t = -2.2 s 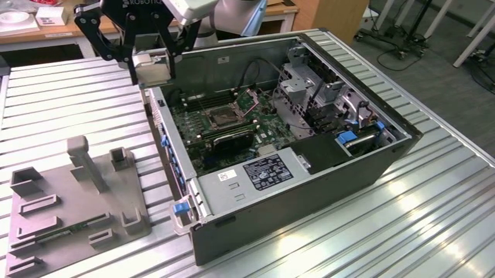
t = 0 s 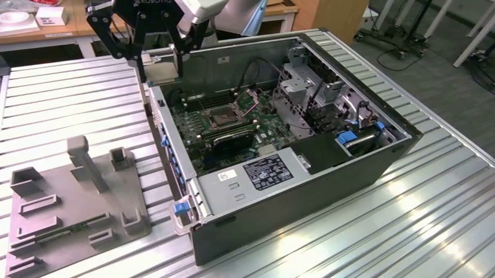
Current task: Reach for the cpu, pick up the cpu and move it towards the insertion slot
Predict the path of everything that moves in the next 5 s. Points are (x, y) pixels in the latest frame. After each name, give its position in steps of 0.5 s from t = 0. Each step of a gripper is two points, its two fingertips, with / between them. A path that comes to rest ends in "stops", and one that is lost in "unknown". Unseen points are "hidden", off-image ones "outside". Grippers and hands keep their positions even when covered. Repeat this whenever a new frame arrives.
silver square CPU: (162, 73) (161, 68) (166, 65) (176, 62) (182, 60) (186, 59) (188, 59) (190, 58) (191, 58) (195, 57) (198, 56)
gripper: (177, 74)/(147, 79) (175, 70)/(145, 74) (182, 66)/(152, 70) (191, 63)/(163, 67) (196, 62)/(169, 66) (200, 61)/(172, 65) (201, 61)/(174, 65) (203, 60)/(176, 64) (204, 60)/(178, 63) (206, 59)/(180, 62) (210, 58)/(184, 61)

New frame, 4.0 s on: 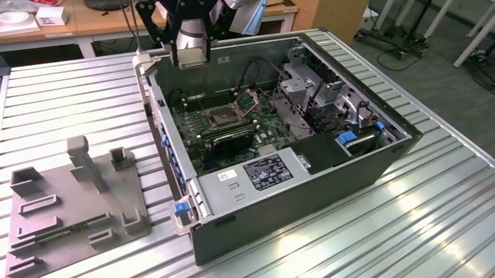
silver square CPU: (191, 58) (195, 57) (198, 56) (202, 55) (206, 55) (208, 54) (208, 53) (208, 52) (211, 50) (217, 47) (221, 45)
gripper: (204, 60)/(178, 63) (206, 59)/(180, 62) (210, 58)/(184, 61) (214, 57)/(189, 61) (217, 56)/(192, 60) (220, 56)/(194, 59) (220, 56)/(195, 59) (219, 55)/(194, 58) (222, 52)/(197, 55) (228, 49)/(204, 52) (232, 47)/(209, 50)

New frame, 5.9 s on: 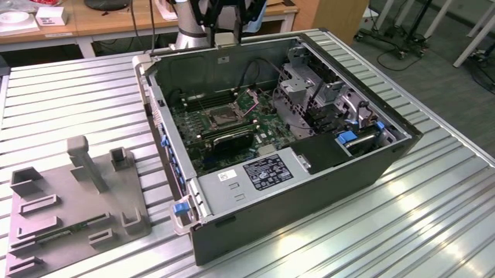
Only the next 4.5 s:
silver square CPU: (225, 40) (226, 39) (226, 38) (226, 37) (226, 37) (225, 36) (225, 35) (227, 34) (229, 32) (231, 31)
gripper: (235, 43)/(213, 45) (235, 42)/(214, 44) (236, 41)/(214, 43) (236, 41)/(215, 43) (236, 41)/(215, 43) (236, 40)/(215, 43) (234, 38)/(213, 41) (237, 36)/(216, 39) (240, 34)/(219, 36) (240, 33)/(219, 36)

